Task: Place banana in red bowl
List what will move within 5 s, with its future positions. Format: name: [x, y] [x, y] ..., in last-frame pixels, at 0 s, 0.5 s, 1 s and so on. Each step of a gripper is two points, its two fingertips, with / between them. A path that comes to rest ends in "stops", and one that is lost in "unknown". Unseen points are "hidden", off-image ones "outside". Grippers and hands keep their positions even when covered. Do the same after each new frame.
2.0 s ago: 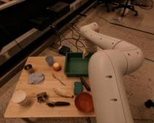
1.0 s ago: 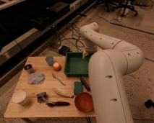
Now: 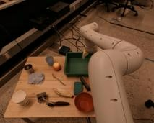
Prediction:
robot's right gripper: [84, 58]/[99, 57] [79, 61]/[94, 59] [71, 65]/[85, 59] [63, 68]/[69, 59] [61, 69]/[65, 60] [53, 77]/[57, 66] [52, 86]/[57, 73] [57, 89]/[62, 75] [57, 89]/[63, 75] [57, 89]/[63, 76] [60, 93]/[67, 80]

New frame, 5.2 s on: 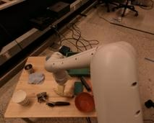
robot's right gripper: [62, 94]/[68, 80] [64, 93]/[69, 78] [66, 91]/[71, 77] [63, 89]/[66, 75] [58, 88]/[60, 75] [57, 88]/[60, 75] [56, 91]/[58, 78] [54, 96]/[56, 81] [55, 98]/[57, 84] [58, 99]/[60, 84] [59, 95]/[60, 87]

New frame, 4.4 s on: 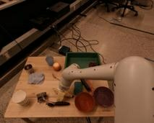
yellow banana: [63, 93] [63, 93] [64, 92] [62, 89] [62, 87] [64, 89] [65, 91] [67, 94] [73, 94] [78, 96] [80, 97]
robot's right gripper: [57, 99]/[59, 85] [59, 96]/[61, 86] [60, 91]/[60, 90] [57, 89]/[57, 88] [57, 84]/[57, 83] [60, 89]/[60, 88] [60, 92]/[60, 91] [62, 92]/[62, 91] [67, 92]/[67, 91] [72, 93]/[73, 92] [75, 95]/[75, 94]

